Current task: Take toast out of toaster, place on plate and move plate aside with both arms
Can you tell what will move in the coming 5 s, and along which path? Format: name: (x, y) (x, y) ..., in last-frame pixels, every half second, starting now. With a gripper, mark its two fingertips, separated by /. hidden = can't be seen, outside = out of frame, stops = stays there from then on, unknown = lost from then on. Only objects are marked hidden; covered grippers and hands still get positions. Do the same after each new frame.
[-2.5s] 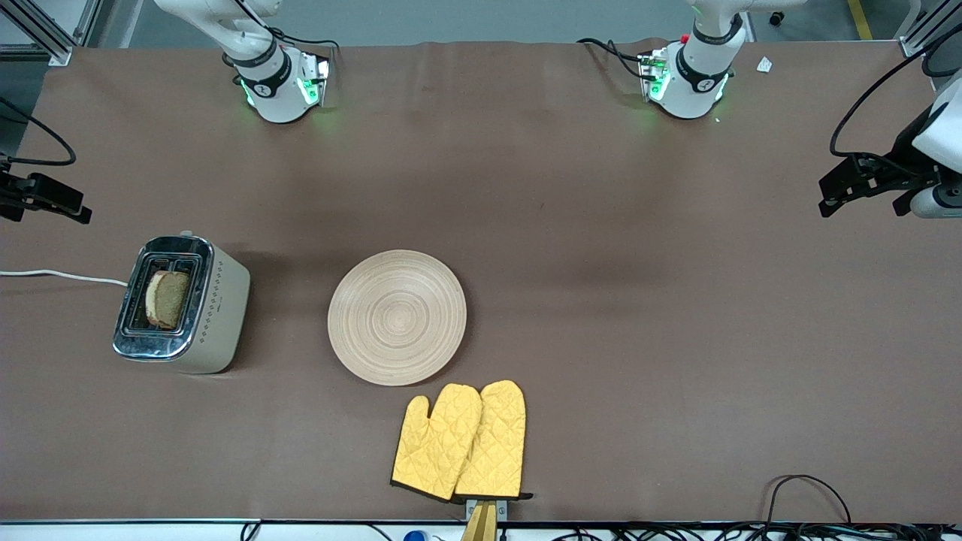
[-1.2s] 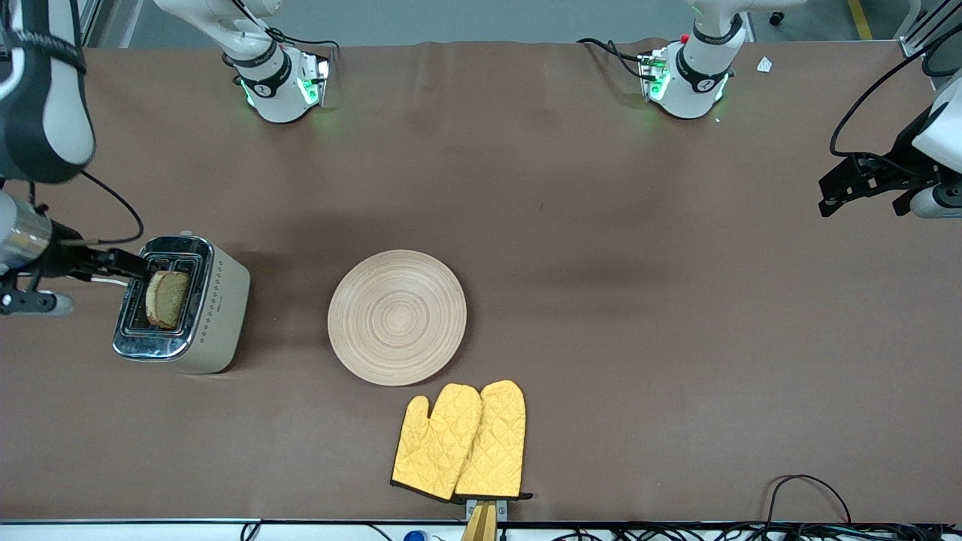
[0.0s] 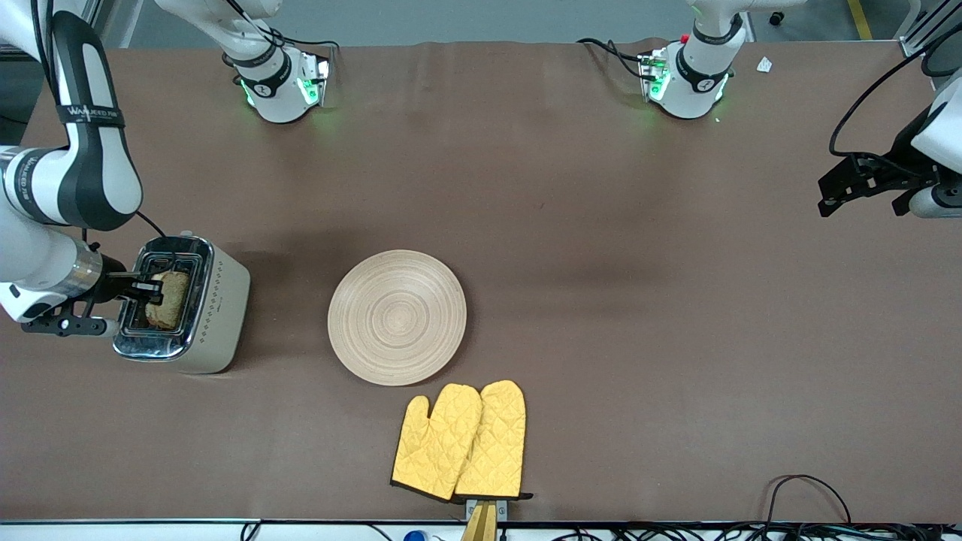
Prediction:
slice of toast: (167, 301) (157, 277) (220, 268) (300, 289) (381, 313) (391, 319) (381, 313) (371, 308) stops
robot's left gripper: (824, 211)/(892, 210) (824, 211)/(892, 210) (824, 211)/(892, 210) (824, 211)/(892, 210) (824, 211)/(892, 210) (825, 211)/(893, 210) (825, 211)/(893, 210) (825, 211)/(893, 210) (825, 211)/(893, 210) (826, 211)/(893, 210) (756, 224)/(817, 229)
robot's right gripper: (153, 298)/(157, 299) (128, 274)/(133, 274) (187, 259)/(192, 260) (312, 299)/(316, 300) (383, 314)/(386, 315) (360, 317)/(363, 317) (352, 309)/(356, 310) (338, 306)/(341, 307) (327, 305)/(341, 307) (308, 305)/(340, 308) (231, 299)/(269, 300)

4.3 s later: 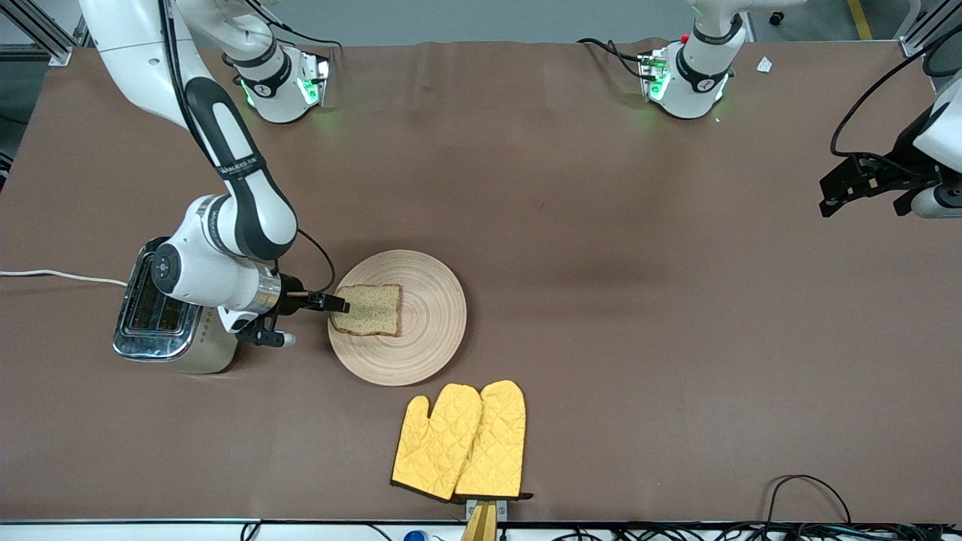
slice of toast: (367, 310) (367, 310) (367, 310) (367, 310) (367, 310) (367, 310) (366, 310) (368, 312) (394, 315) (421, 319) (506, 319)
round wooden plate: (397, 317) (397, 317) (397, 317) (397, 317) (397, 317) (397, 317) (396, 318) (399, 319) (425, 324) (451, 329) (538, 331)
robot's left gripper: (826, 211)/(894, 210) (809, 219)/(874, 219) (654, 250)/(701, 259) (540, 311)/(573, 307) (475, 325)/(501, 311) (454, 320)/(481, 310) (442, 314)/(469, 307) (442, 308)/(453, 306) (455, 324)/(460, 324) (494, 336)/(498, 337) (590, 327)/(593, 328)
robot's right gripper: (316, 304)/(345, 308) (267, 304)/(303, 305) (159, 275)/(204, 276) (64, 233)/(120, 235) (26, 216)/(89, 217) (37, 216)/(100, 215) (57, 212)/(120, 210) stops

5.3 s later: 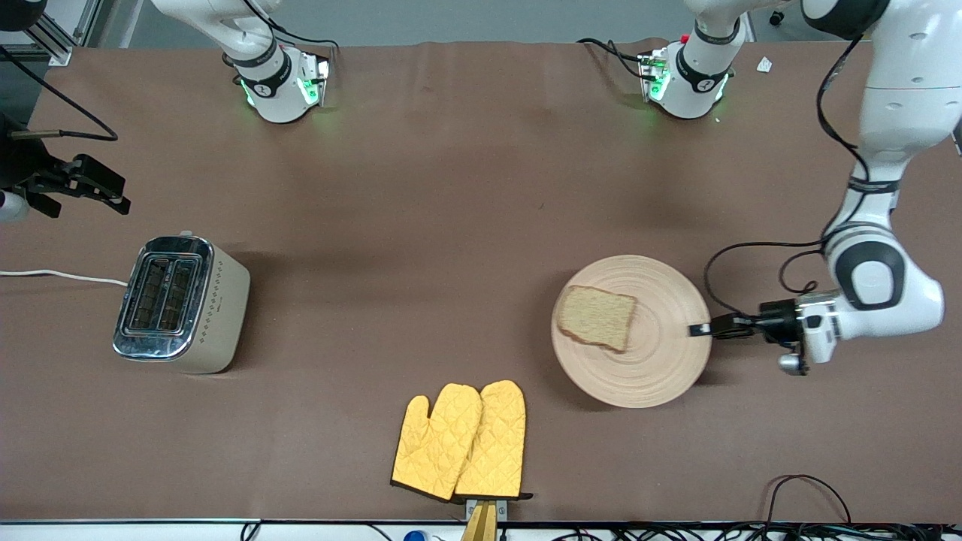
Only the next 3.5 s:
slice of toast: (597, 317) (649, 314) (657, 313) stops
round wooden plate: (631, 331) (682, 327) stops
robot's left gripper: (690, 332)/(692, 333) (746, 327)/(746, 329) (747, 326)/(749, 330) (816, 327)/(838, 342) (848, 323)/(895, 343) (826, 278)/(884, 287) (801, 238)/(863, 240) (793, 229)/(858, 232)
robot's right gripper: (61, 211)/(124, 208) (62, 211)/(126, 208) (65, 211)/(128, 208) (65, 211)/(129, 207) (33, 210)/(98, 207) (23, 210)/(88, 207) stops

